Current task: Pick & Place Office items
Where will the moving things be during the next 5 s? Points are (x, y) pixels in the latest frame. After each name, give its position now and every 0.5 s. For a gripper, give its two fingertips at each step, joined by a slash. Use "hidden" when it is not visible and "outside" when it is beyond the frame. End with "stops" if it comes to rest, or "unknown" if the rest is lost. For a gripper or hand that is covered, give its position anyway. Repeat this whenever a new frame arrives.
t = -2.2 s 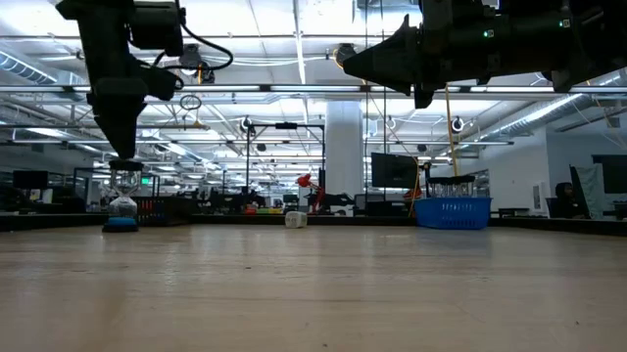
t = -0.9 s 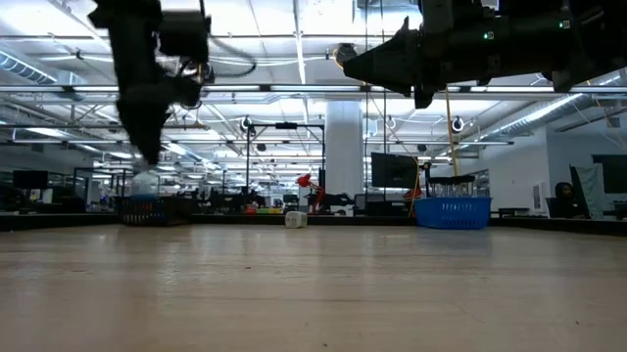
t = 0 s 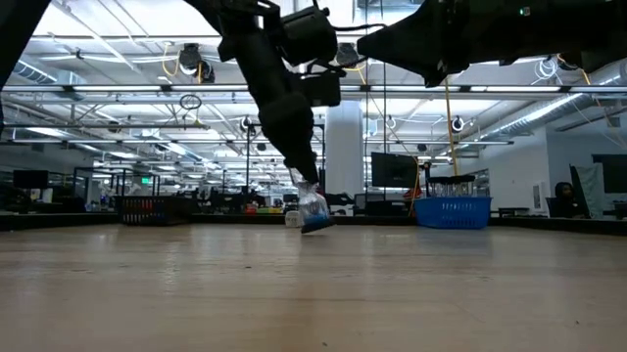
hourglass with blue sand: (310, 198) (333, 197) (331, 198) (331, 198) (331, 198) (331, 198) (331, 198) (331, 198) (331, 198) (363, 177) (412, 153)
robot's left gripper: (315, 182)/(314, 183) (317, 174)/(320, 175) (291, 111)/(289, 107) (244, 127)/(244, 127) (202, 152)/(202, 152) (202, 153)/(201, 153) (202, 154)/(201, 154) (201, 157)/(200, 157) stops
robot's right gripper: (358, 46)/(358, 47) (358, 46)/(358, 47) (358, 46)/(358, 47) (353, 56)/(353, 57) (345, 135)/(354, 141) (334, 101)/(359, 119) (315, 138)/(340, 149) (315, 160)/(341, 165) (316, 178)/(336, 180) (326, 151)/(341, 154) (404, 140)/(420, 139)

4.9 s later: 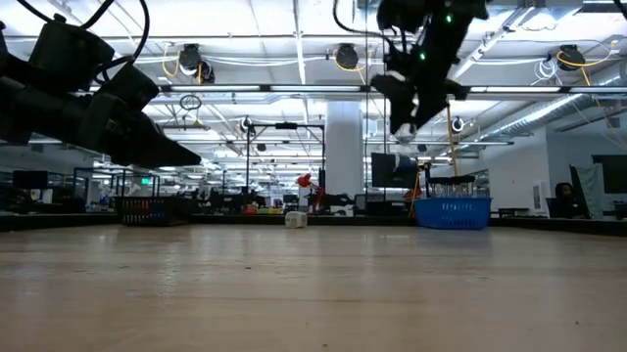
hourglass with blue sand: (405, 149) (440, 172) (444, 195) (444, 199) stops
robot's left gripper: (200, 160)/(199, 160) (200, 161)/(199, 161) (200, 161)/(200, 161) (200, 161)/(200, 161) (200, 161)/(200, 161) (200, 161)/(200, 161) (210, 143)/(210, 142) (258, 135)/(258, 134) (295, 168)/(297, 167) (284, 187)/(302, 188) (275, 190)/(299, 189)
robot's right gripper: (393, 130)/(409, 129) (428, 160)/(445, 160) (434, 175)/(451, 175) (430, 176)/(450, 176) (428, 171)/(449, 171) (426, 129)/(438, 132) (398, 80)/(398, 81) (419, 103)/(419, 103) stops

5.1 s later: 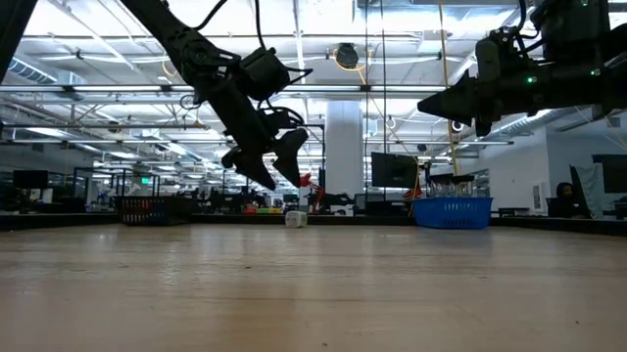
green and white charger plug: (296, 219) (294, 219) (293, 219) (293, 219) (329, 213) (374, 206) (419, 198) (441, 221) (429, 230) stops
robot's left gripper: (276, 190)/(299, 188) (276, 214)/(299, 213) (279, 213)/(301, 212) (282, 223)/(295, 226) (287, 215)/(293, 218) (331, 205)/(332, 206) (402, 209)/(404, 210) (423, 230)/(429, 232) (355, 225)/(342, 233) (276, 157)/(274, 155) (224, 147)/(223, 146)
robot's right gripper: (418, 105)/(418, 105) (418, 105)/(418, 105) (418, 105)/(418, 105) (418, 105)/(418, 105) (418, 106)/(418, 106) (418, 106)/(418, 106) (418, 104)/(418, 104) (418, 108)/(418, 108) (418, 111)/(419, 111) (419, 111)/(419, 111) (402, 117)/(402, 117)

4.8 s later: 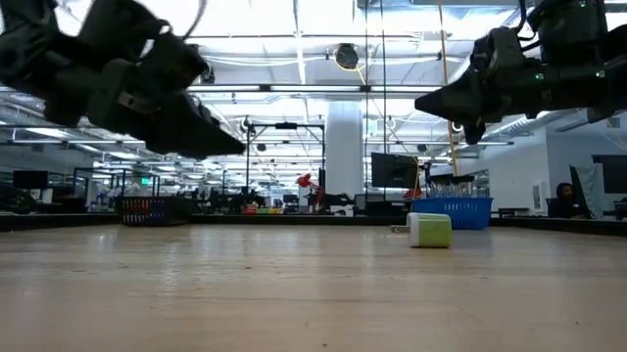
green and white charger plug: (429, 230) (429, 230) (429, 230) (429, 230) (431, 212) (543, 106) hidden hidden hidden hidden hidden
robot's left gripper: (245, 151)/(244, 150) (216, 151)/(215, 150) (217, 149)/(216, 148) (217, 150)/(216, 149) (217, 150)/(216, 149) (217, 150)/(216, 149) (217, 150)/(216, 149) (217, 150)/(216, 149) (222, 136)/(221, 135) (205, 133)/(205, 133) (198, 128)/(197, 128)
robot's right gripper: (416, 102)/(416, 103) (378, 110)/(378, 110) (383, 131)/(387, 138) (412, 202)/(412, 200) (424, 240)/(422, 235) (512, 118)/(512, 130) outside outside outside (499, 108)/(498, 108) (407, 103)/(407, 103)

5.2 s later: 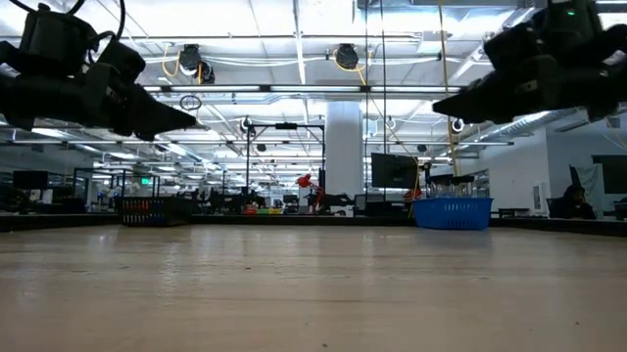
robot's left gripper: (196, 120)/(196, 120) (187, 104)/(187, 104) (175, 101)/(174, 101) (167, 105)/(167, 105) (166, 114)/(166, 114) stops
robot's right gripper: (428, 103)/(428, 103) (465, 114)/(465, 114) (474, 107)/(474, 107) (472, 124)/(472, 124) (471, 109)/(471, 109) stops

